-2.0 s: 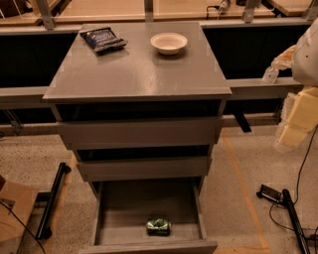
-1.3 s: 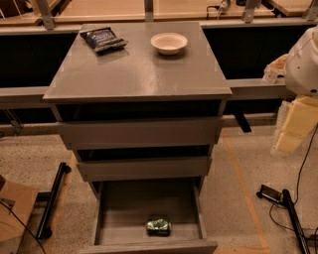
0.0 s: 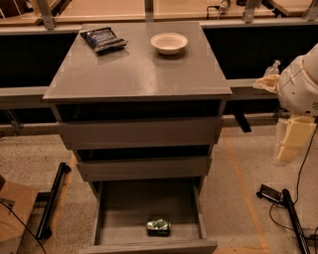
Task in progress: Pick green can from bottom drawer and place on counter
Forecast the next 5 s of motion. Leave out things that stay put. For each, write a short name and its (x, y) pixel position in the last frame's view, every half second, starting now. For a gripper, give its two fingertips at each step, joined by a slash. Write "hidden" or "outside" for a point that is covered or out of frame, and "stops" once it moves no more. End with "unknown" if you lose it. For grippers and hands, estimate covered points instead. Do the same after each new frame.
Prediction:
robot gripper: (253, 85)/(280, 163) (240, 106)/(274, 174) (232, 121)/(269, 181) (229, 127)/(264, 185) (224, 140)/(254, 196) (217, 152)/(241, 206) (210, 157)/(232, 207) (203, 156)/(219, 204) (197, 158)/(206, 205) (192, 161)/(197, 207) (190, 166)/(194, 210)

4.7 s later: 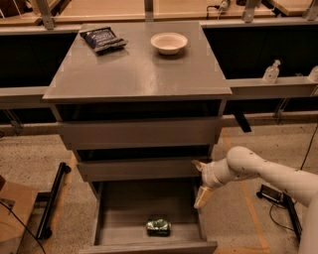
robot gripper: (192, 161)/(196, 207) (188, 168)/(193, 212) (184, 175)/(188, 217) (180, 182)/(181, 222) (178, 186)/(179, 224) (175, 187)/(176, 224) (170, 190)/(170, 226) (165, 193)/(162, 229) (159, 199)/(156, 235) (155, 206)/(154, 233) (155, 208)/(154, 229)

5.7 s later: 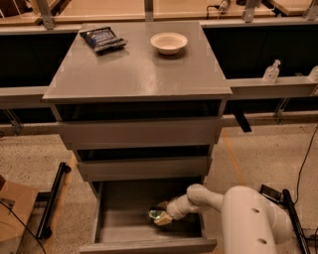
green can: (160, 216) (169, 214) (176, 209) (180, 206) (182, 206) (179, 207) (168, 208) (169, 201) (172, 187) (184, 161) (191, 140)
robot gripper: (156, 207)/(156, 222) (165, 205)/(166, 222) (172, 200)/(174, 217) (176, 196)/(178, 213) (178, 196)/(180, 213) (175, 196)/(177, 215) (163, 195)/(168, 220) (164, 189)/(169, 213) (167, 174)/(174, 198) (179, 147)/(186, 172) (185, 126)/(193, 151)

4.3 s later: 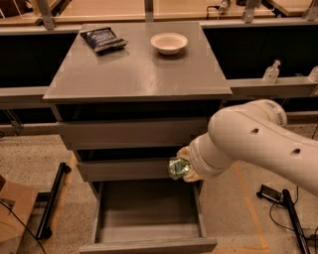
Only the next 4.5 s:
green can: (182, 168) (189, 147) (192, 139) (201, 117) (206, 95) (205, 78) (200, 71) (192, 68) (188, 71) (185, 73)
robot gripper: (177, 154)/(184, 179) (183, 133)/(191, 158) (185, 126)/(194, 150) (194, 104)/(204, 128) (198, 82)/(209, 105) (198, 65)/(209, 88) (193, 58)/(203, 81) (184, 55)/(196, 78) (180, 57)/(192, 81) (176, 58)/(189, 84)

